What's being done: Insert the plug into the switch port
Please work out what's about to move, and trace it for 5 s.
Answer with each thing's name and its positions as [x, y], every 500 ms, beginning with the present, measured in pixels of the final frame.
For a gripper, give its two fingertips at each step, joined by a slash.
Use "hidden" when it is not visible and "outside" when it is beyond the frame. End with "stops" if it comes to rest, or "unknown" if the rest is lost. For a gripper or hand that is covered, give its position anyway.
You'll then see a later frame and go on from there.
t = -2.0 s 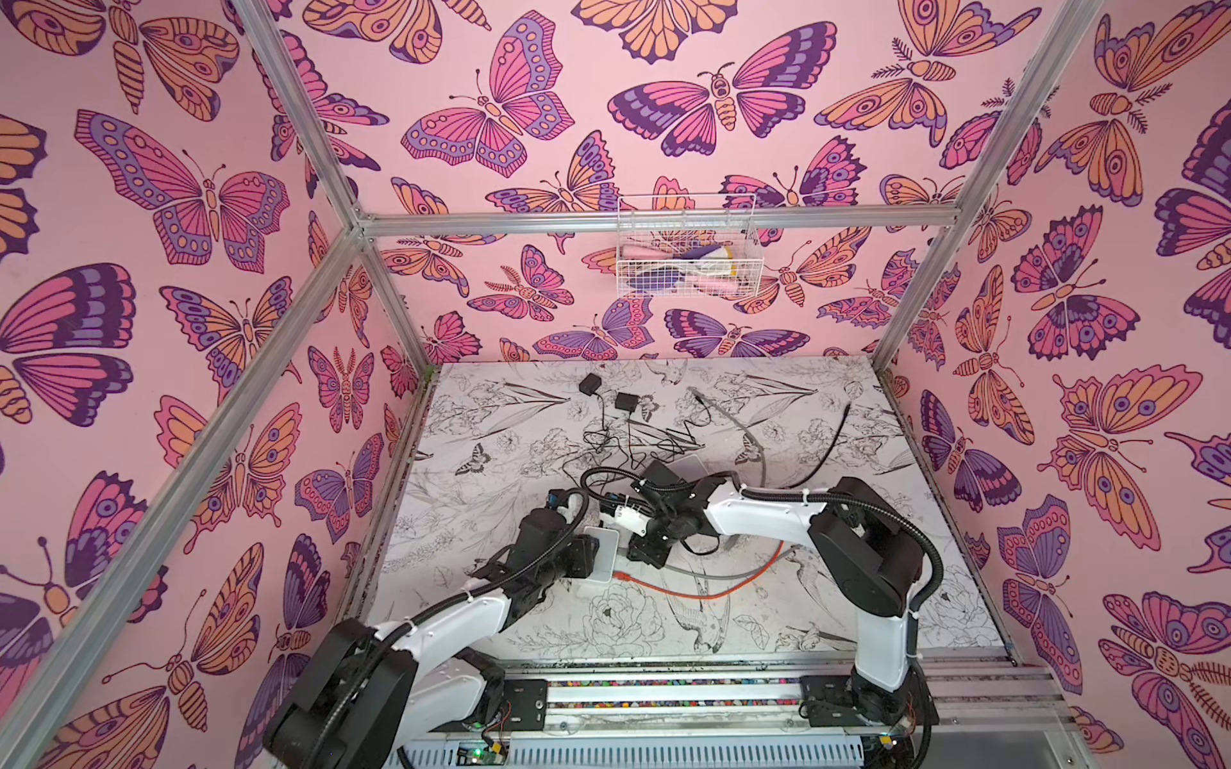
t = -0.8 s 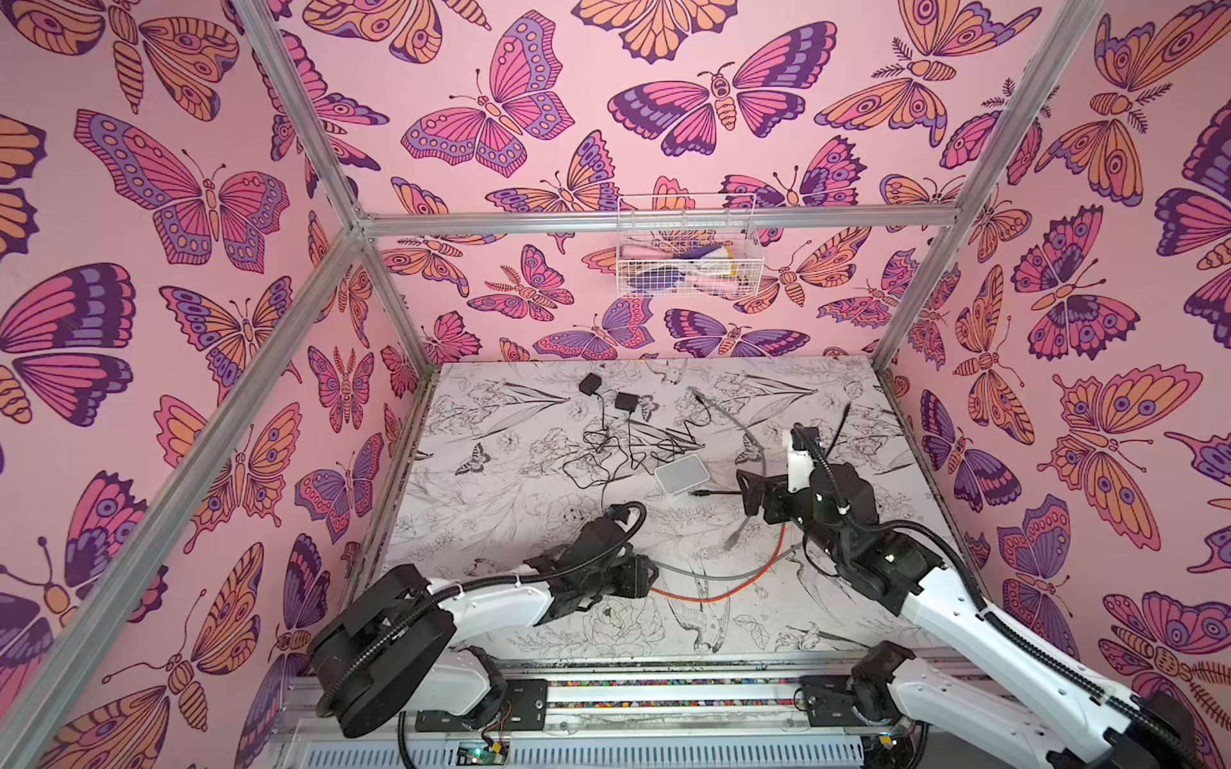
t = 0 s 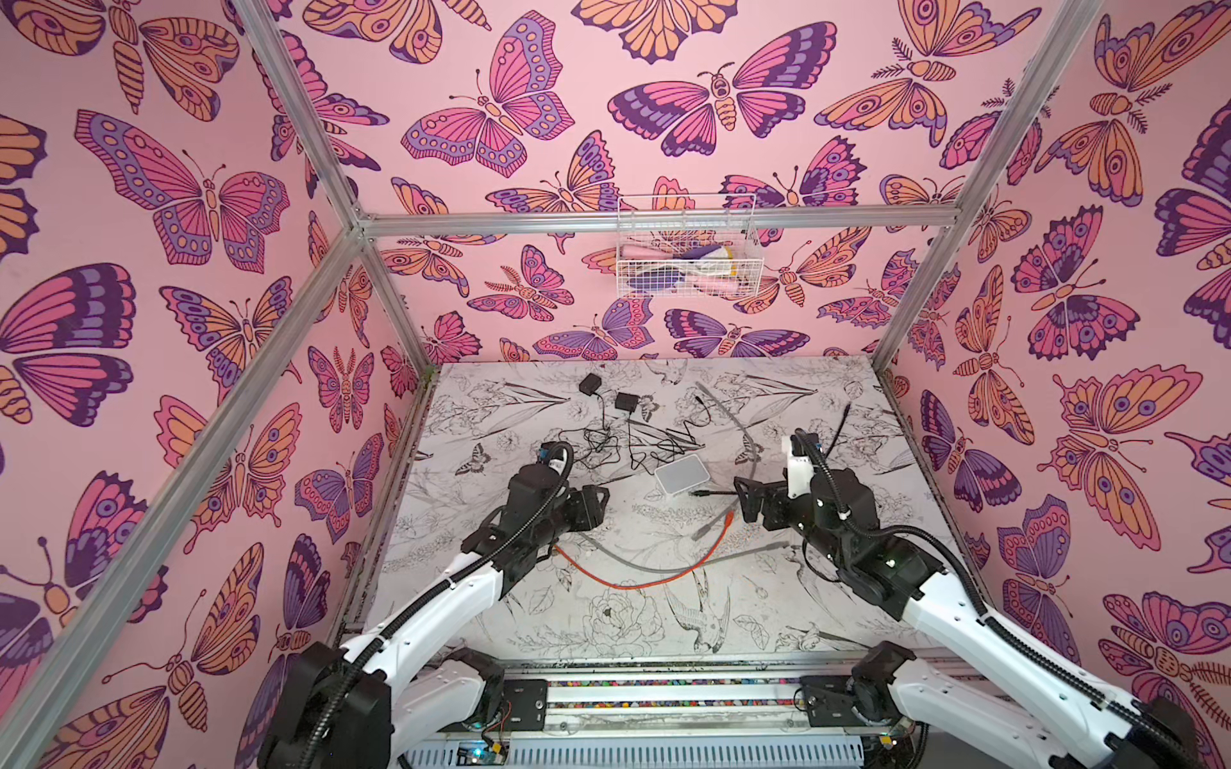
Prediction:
white network switch: [683, 475] [683, 475] [683, 475] [683, 475] [683, 475] [683, 475] [683, 475] [682, 474] [671, 470] [636, 464] [614, 485]
gray ethernet cable: [677, 567] [673, 569] [669, 571] [658, 586] stops
robot's left gripper: [583, 495]/[607, 493] [658, 537]/[682, 544] [628, 555]/[652, 556] [600, 512]/[625, 511] [662, 478]/[688, 489] [668, 462]/[695, 482] [675, 460]/[701, 481] [674, 470]/[700, 493] [670, 472]/[692, 490] [613, 472]/[644, 485] [588, 507]/[619, 517]
robot's right gripper: [737, 480]/[783, 473] [734, 492]/[782, 486] [741, 488]/[790, 484] [741, 480]/[788, 478] [746, 470]/[795, 469] [748, 486]/[794, 482] [747, 485]/[792, 481] [745, 489]/[789, 484] [749, 482]/[794, 479] [715, 421]/[742, 421] [697, 413]/[716, 415]

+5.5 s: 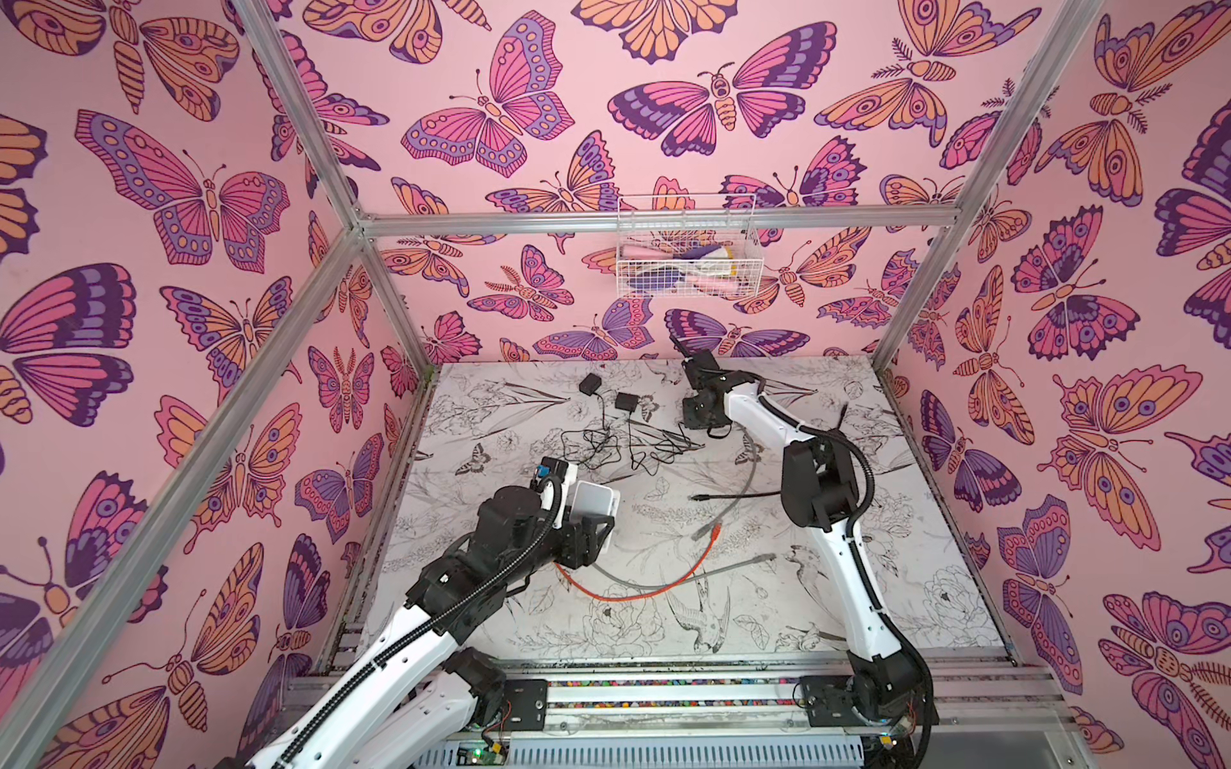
white network switch: [592, 506] [591, 508] [578, 509] [548, 504] [536, 508] [530, 512] [527, 514] [526, 514] [525, 515] [542, 516] [571, 517]
thin black power cord with plug: [652, 440] [654, 446] [649, 467] [633, 466] [628, 460] [627, 457] [627, 456] [627, 456] [627, 456] [635, 460] [648, 468]
robot's left gripper: [578, 511]/[610, 520] [576, 515]/[608, 523] [568, 516]/[600, 523] [530, 511]/[565, 512] [522, 513]/[557, 514] [515, 518]/[551, 518] [513, 518]/[549, 518] [512, 518]/[548, 518] [511, 519]/[547, 518] [511, 520]/[547, 520] [550, 516]/[583, 521]
robot's right gripper: [695, 421]/[708, 420] [714, 433]/[715, 433] [683, 458]/[683, 458] [664, 497]/[682, 473] [620, 472]/[644, 469] [605, 467]/[623, 476] [604, 474]/[620, 484] [606, 467]/[618, 476] [613, 464]/[623, 472] [629, 476]/[631, 477] [663, 480]/[665, 481]

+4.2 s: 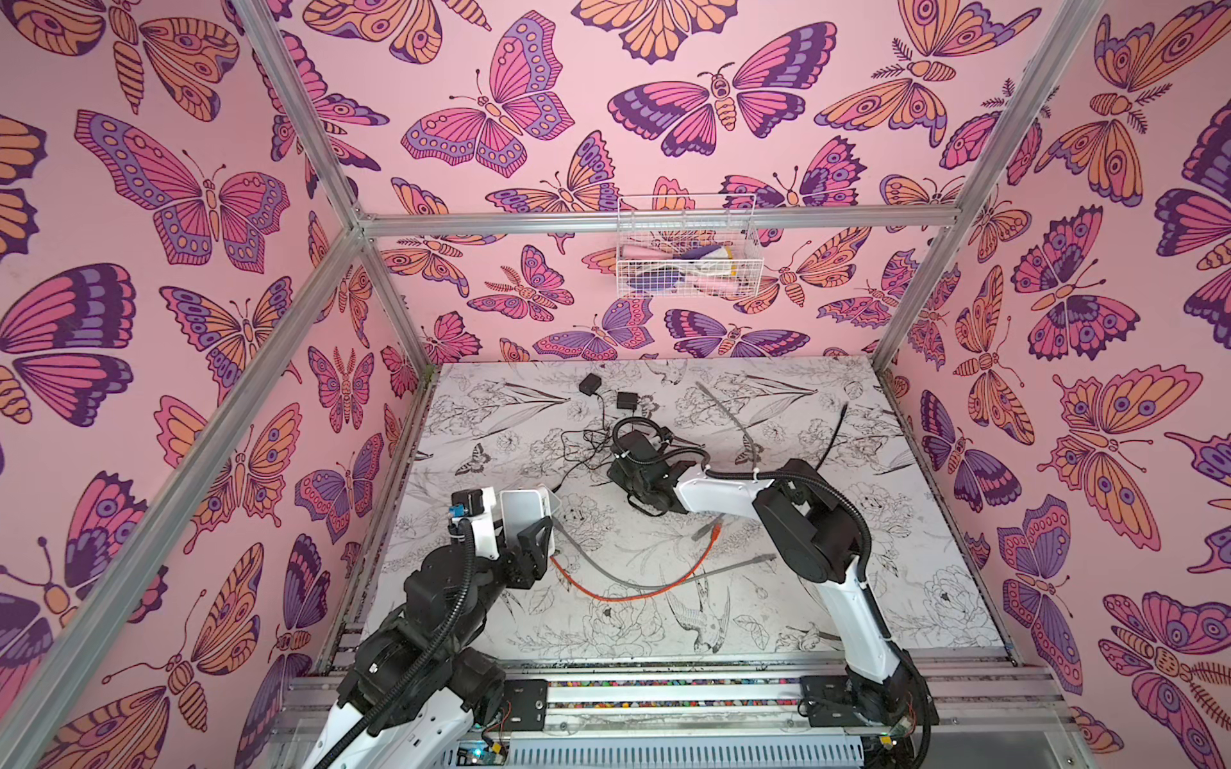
white network switch: [525, 515] [554, 516] [585, 523] [625, 553] [643, 571] stops
thin black power cord with plug: [627, 456] [640, 463] [651, 470] stops
robot's left gripper: [511, 520]/[547, 519] [515, 520]/[551, 521] [582, 527]/[612, 541] [628, 550]/[649, 585] [643, 553]/[659, 596] stops
robot's right gripper: [619, 467]/[622, 470] [638, 485]/[640, 486] [681, 477]/[683, 477] [693, 508]/[694, 506] [681, 547]/[681, 544] [672, 560]/[673, 557] [666, 555]/[666, 551] [664, 555]/[664, 552] stops

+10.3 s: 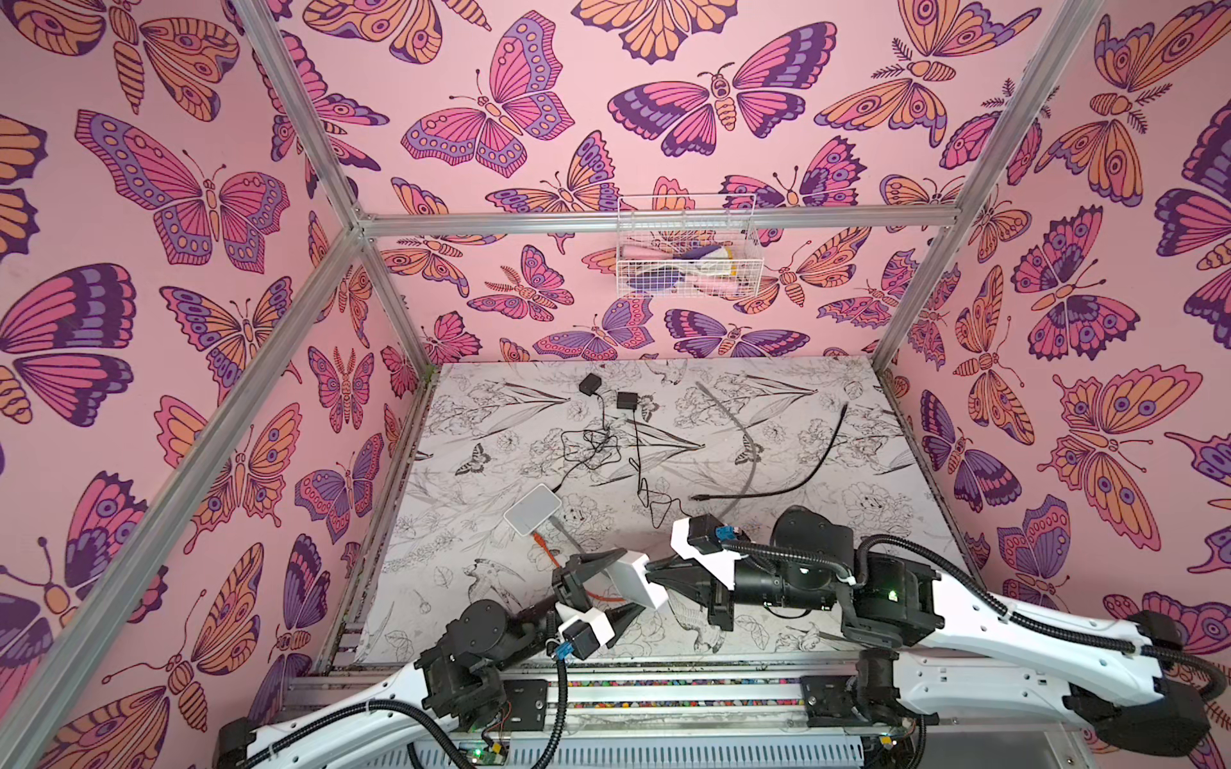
white network switch: [639, 581] [632, 577] [628, 575] [627, 574] [626, 570] [622, 567] [618, 565] [611, 561] [601, 554] stops
robot's left gripper: [626, 552]/[646, 595] [623, 548]/[644, 590] [619, 548]/[642, 591] [616, 547]/[640, 590] [615, 545]/[640, 588] [610, 544]/[635, 587] [607, 543]/[633, 584] [599, 539]/[627, 579] [589, 532]/[619, 569] [579, 528]/[612, 564] [589, 538]/[619, 577]
robot's right gripper: [647, 574]/[648, 569] [638, 564]/[640, 559] [639, 561]/[640, 556] [641, 557]/[643, 553] [635, 552]/[637, 548] [632, 549]/[634, 545] [627, 544]/[629, 540] [618, 538]/[620, 534] [606, 528]/[607, 524] [596, 522]/[598, 518] [605, 549]/[615, 516]

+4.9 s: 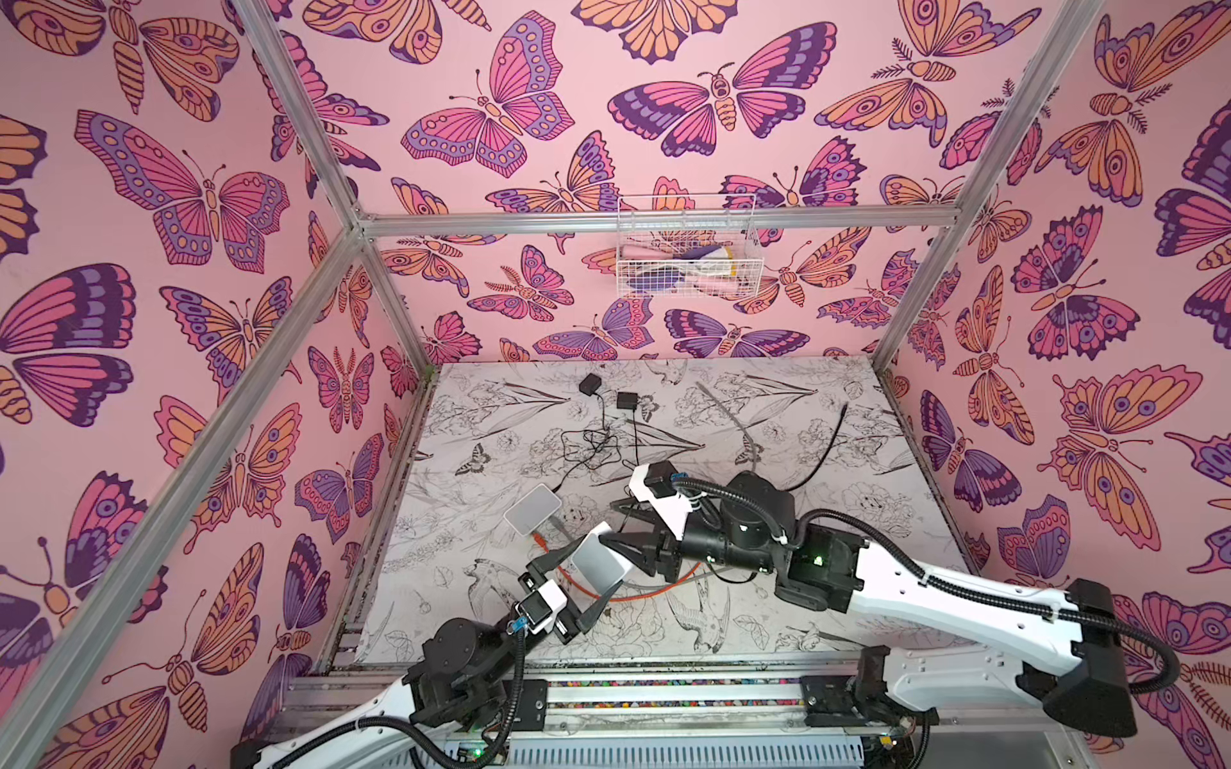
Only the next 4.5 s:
robot's left gripper: [589, 537]/[619, 576] [589, 535]/[620, 573] [602, 534]/[631, 572] [603, 534]/[632, 572] [602, 533]/[631, 571] [602, 533]/[631, 571] [602, 531]/[631, 569] [601, 529]/[631, 564] [602, 524]/[633, 557] [597, 520]/[629, 553]
robot's right gripper: [601, 538]/[613, 508] [627, 578]/[631, 542] [635, 551]/[639, 536] [635, 540]/[641, 522] [627, 536]/[633, 517] [626, 529]/[629, 520] [624, 525]/[625, 522] [624, 521]/[625, 518] [625, 514]/[626, 512] [620, 511]/[621, 508]

